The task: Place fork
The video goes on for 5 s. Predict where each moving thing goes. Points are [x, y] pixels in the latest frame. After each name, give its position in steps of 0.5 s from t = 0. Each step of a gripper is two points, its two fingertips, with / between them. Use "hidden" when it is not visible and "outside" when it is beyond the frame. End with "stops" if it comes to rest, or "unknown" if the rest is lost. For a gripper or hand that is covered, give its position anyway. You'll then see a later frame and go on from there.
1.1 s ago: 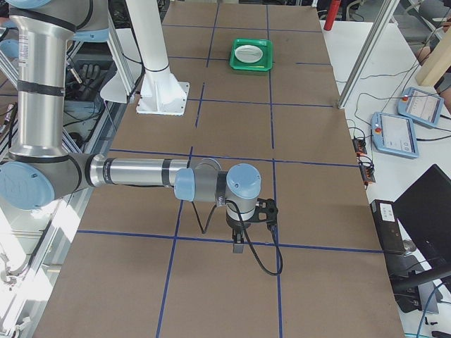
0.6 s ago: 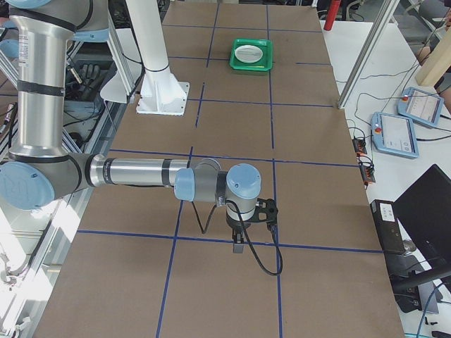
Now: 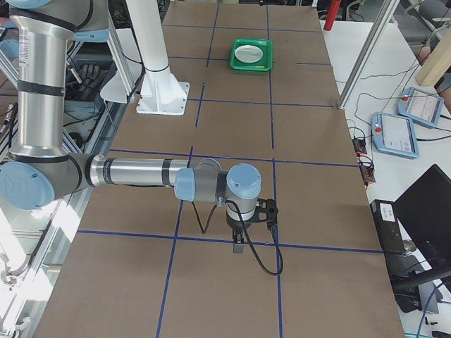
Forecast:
pale plastic fork: [248, 54] [248, 54] [248, 54] [248, 54] [248, 54] [248, 53] [248, 52] [248, 48] [249, 44] [250, 43] [251, 42]
right gripper: [261, 6]/[261, 3] [260, 28]/[260, 25] [255, 45]/[255, 42] [253, 52]/[253, 49] [251, 56]/[251, 54] [251, 55]/[251, 53] [251, 53]/[251, 52] [251, 49]/[251, 48] [252, 45]/[252, 44] [253, 44]/[253, 42] [254, 42]/[254, 41]

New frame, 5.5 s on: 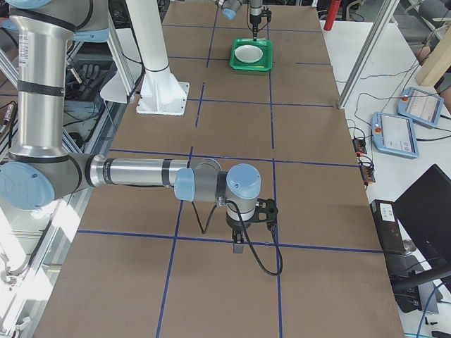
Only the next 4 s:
right gripper: [255, 41]/[255, 39] [255, 42]/[255, 40] [256, 40]/[256, 39] [257, 38]/[257, 35] [258, 35]/[258, 32] [264, 15]/[264, 13] outside outside outside

